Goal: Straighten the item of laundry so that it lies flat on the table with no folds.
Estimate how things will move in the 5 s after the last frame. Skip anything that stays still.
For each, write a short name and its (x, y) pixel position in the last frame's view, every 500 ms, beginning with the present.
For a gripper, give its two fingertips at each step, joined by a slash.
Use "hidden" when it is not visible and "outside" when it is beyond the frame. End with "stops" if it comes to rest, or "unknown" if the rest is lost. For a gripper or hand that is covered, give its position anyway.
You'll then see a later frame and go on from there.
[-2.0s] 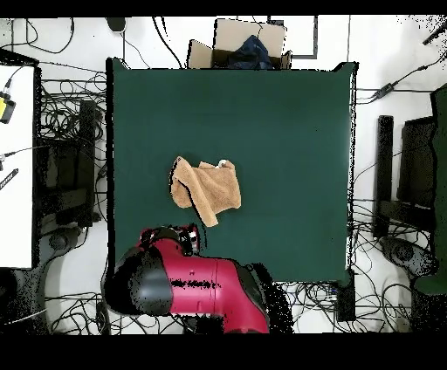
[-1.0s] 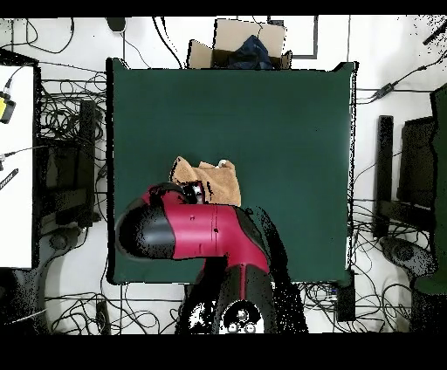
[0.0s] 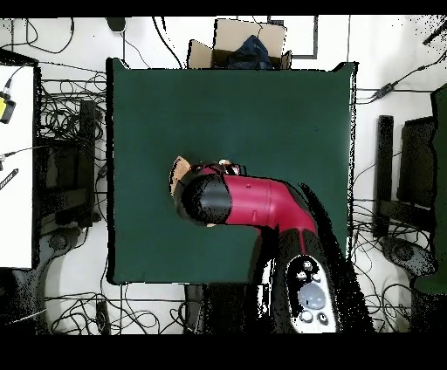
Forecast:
robot gripper: (206, 176)/(227, 177) (216, 176)/(236, 173) (209, 178)/(229, 172) (196, 181)/(214, 172) (191, 185)/(207, 175) (191, 192)/(207, 181) (190, 196)/(205, 184) (192, 196)/(207, 185) (196, 195)/(211, 184) (197, 196)/(212, 185) (198, 202)/(212, 190)

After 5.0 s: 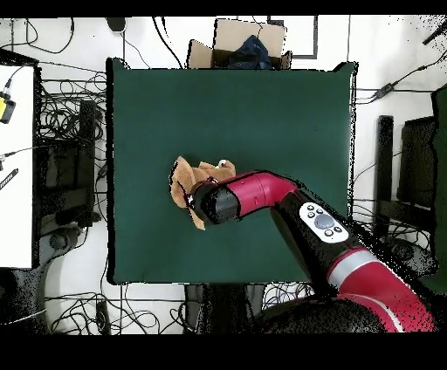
robot gripper: (198, 202)/(212, 190) (201, 203)/(216, 191) (202, 202)/(217, 190) (200, 208)/(214, 195) (192, 213)/(206, 199) (183, 215)/(196, 201) (184, 216)/(197, 202) (186, 215)/(200, 201) (190, 212)/(204, 198) (196, 206)/(211, 193) (195, 203)/(210, 190)

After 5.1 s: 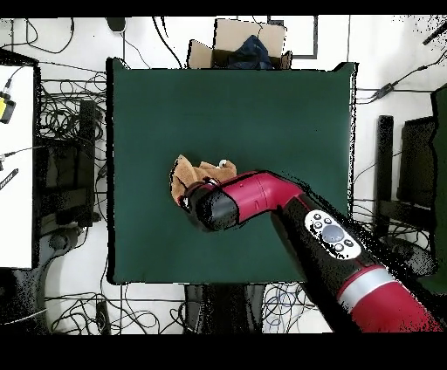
tan towel: (205, 187) (205, 187) (204, 187) (204, 187) (203, 186) (204, 186) (206, 185) (207, 183) (206, 181) (204, 177) (197, 182)
robot gripper: (195, 202)/(210, 189) (192, 201)/(206, 188) (188, 200)/(202, 187) (187, 200)/(201, 188) (190, 196)/(197, 190) (194, 192)/(198, 189) (200, 188)/(204, 186) (202, 186)/(206, 184) (203, 184)/(206, 182) (207, 182)/(210, 179) (201, 182)/(205, 180)

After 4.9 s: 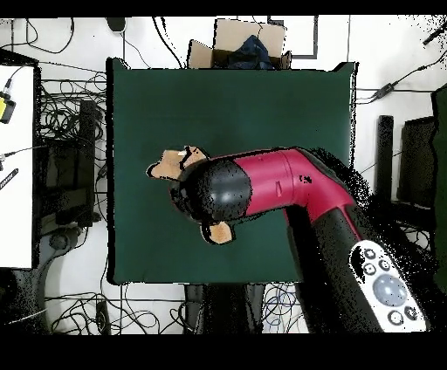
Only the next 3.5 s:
tan towel: (198, 182) (193, 184) (189, 178) (193, 155) (255, 135) (339, 112) (322, 115) (322, 134)
robot gripper: (203, 183)/(207, 180) (193, 181)/(198, 178) (188, 170)/(192, 167) (193, 145)/(198, 142) (260, 125)/(264, 122) (336, 100)/(341, 101) (319, 94)/(325, 96) (312, 107)/(318, 109)

